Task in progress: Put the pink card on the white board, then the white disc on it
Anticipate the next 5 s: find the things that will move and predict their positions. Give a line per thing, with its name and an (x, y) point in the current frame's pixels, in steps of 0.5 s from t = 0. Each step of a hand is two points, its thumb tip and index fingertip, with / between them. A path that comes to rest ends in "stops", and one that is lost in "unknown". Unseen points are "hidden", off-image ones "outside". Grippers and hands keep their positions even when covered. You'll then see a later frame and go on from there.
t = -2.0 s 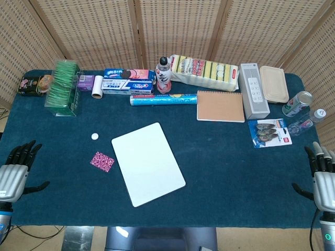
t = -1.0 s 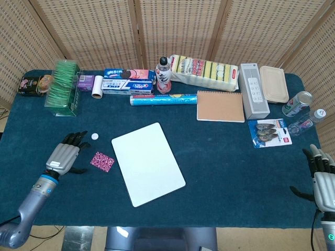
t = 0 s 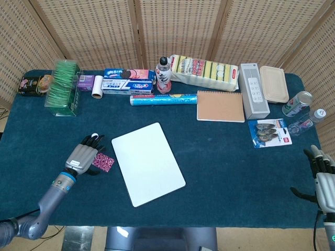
pink patterned card: (102, 162) (102, 162) (102, 162) (102, 162) (102, 163) (102, 164) (102, 164) (101, 164) (102, 163) (112, 160) (130, 158)
left robot hand: (100, 172)/(105, 149) (100, 172)/(106, 149) (101, 172)/(106, 150) (101, 170)/(104, 153) (100, 170)/(103, 155) (100, 170)/(102, 155) (100, 171)/(102, 155) (99, 171)/(101, 155) (100, 170)/(102, 155) (109, 168)/(113, 151) (126, 166)/(131, 149)

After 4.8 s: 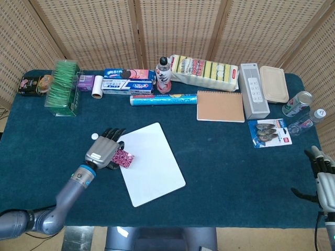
pink patterned card: (122, 157) (141, 158) stops
left robot hand: (118, 166)/(122, 149) (138, 166)/(143, 149) (135, 163)/(141, 139) (105, 144)/(106, 126) (97, 143)/(98, 125) (92, 142)/(93, 125) (95, 142)/(94, 126) (98, 142)/(96, 128) (99, 141)/(96, 131) stops

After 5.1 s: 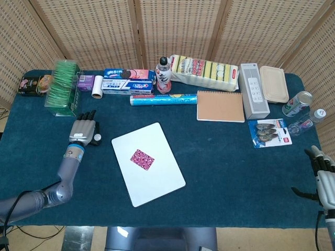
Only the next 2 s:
white disc: (97, 137) (127, 153) (138, 156) (140, 158) (140, 158)
left robot hand: (100, 142)/(98, 133) (131, 157)/(131, 147) (141, 161)/(140, 151) (142, 165)/(147, 140) (126, 155)/(135, 121)

